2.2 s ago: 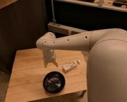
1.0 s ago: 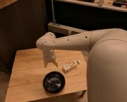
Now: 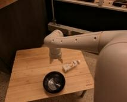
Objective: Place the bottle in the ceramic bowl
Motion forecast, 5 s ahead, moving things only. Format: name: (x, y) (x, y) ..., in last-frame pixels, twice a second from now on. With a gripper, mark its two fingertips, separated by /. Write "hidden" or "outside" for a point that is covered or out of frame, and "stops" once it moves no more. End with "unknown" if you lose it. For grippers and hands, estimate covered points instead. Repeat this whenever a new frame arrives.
robot's right gripper: (47, 64)/(60, 63) (56, 57)/(68, 56) (61, 53)/(72, 53) (60, 55)/(70, 52) (63, 59)/(66, 52) (64, 60)/(65, 53) (63, 61)/(64, 53) (64, 63)/(59, 54) (64, 63)/(58, 54) (67, 63)/(59, 54) (67, 63)/(59, 54)

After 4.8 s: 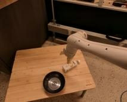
robot's right gripper: (67, 63)/(59, 54) (67, 63)/(59, 54) (67, 63)/(59, 54) (70, 60)/(62, 52) (72, 62)/(64, 54) (72, 64)/(64, 56) (72, 65)/(64, 58) (75, 67)/(67, 61) (76, 66)/(68, 59) (76, 66)/(69, 60) (76, 67)/(68, 60)

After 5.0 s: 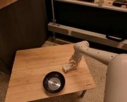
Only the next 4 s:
small white bottle: (71, 66) (71, 66) (69, 66) (67, 66) (61, 69) (54, 78) (54, 77) (55, 78) (56, 79)
robot's right gripper: (76, 67)/(68, 60) (74, 67)/(69, 63) (70, 64)/(70, 64) (69, 61)/(68, 61) (63, 62)/(62, 61) (54, 70)/(53, 70) (53, 72)/(51, 72) (59, 72)/(49, 69) (61, 73)/(48, 69)

